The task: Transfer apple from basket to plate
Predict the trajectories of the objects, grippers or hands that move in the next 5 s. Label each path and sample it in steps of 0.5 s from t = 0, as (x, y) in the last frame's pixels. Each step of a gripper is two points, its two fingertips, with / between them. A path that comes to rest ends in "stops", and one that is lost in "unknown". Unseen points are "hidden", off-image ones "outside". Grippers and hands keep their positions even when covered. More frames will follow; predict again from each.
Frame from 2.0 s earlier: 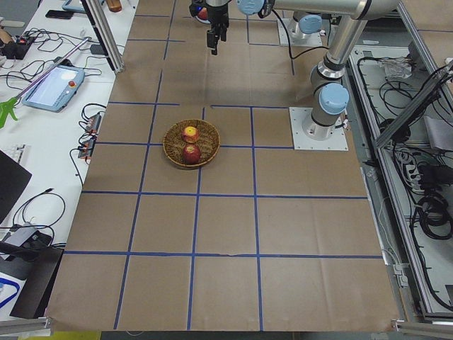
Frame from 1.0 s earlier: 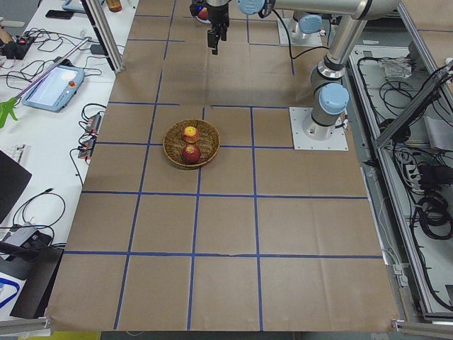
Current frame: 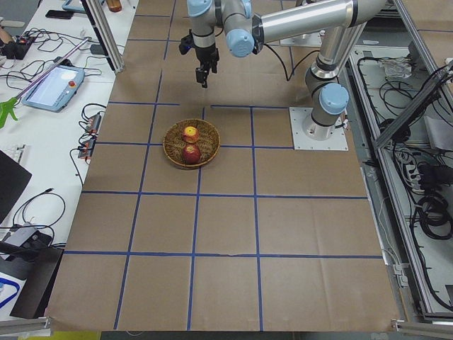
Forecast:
red-yellow apple: (190, 134) (190, 134) (190, 134) (190, 134) (192, 127) (198, 99) (204, 71) (204, 67) stops
robot's left gripper: (205, 87)/(214, 73) (189, 118)/(200, 106) (184, 138)/(195, 125) (187, 143)/(196, 133) (188, 138)/(194, 131) (192, 105)/(196, 98) (204, 76)/(207, 70) (203, 71)/(205, 65) (200, 72)/(202, 66) (199, 73)/(203, 64) (198, 62)/(203, 51)

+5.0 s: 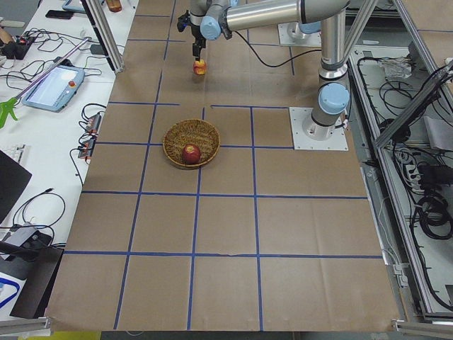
red-yellow apple: (200, 67) (200, 67) (200, 67) (200, 67) (200, 67) (200, 67) (200, 67) (200, 67) (200, 61) (199, 32) (198, 3)
robot's left gripper: (198, 61)/(203, 50) (213, 55)/(218, 41) (219, 59)/(223, 45) stops
robot's right gripper: outside outside outside (210, 26)/(210, 16) (206, 51)/(207, 40) (204, 65)/(205, 53) (201, 72)/(202, 61) (200, 74)/(201, 64) (199, 68)/(200, 62) (198, 41)/(199, 35) (198, 4)/outside

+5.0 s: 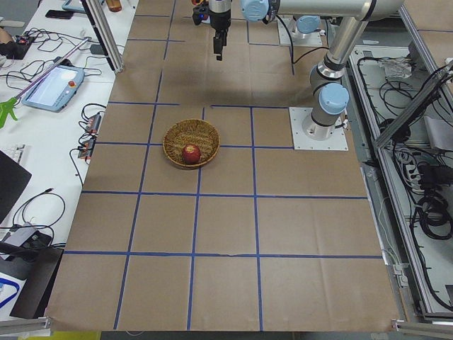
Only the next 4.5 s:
robot's right gripper: (198, 2)/outside outside outside (209, 2)/outside (209, 1)/outside outside outside outside stops

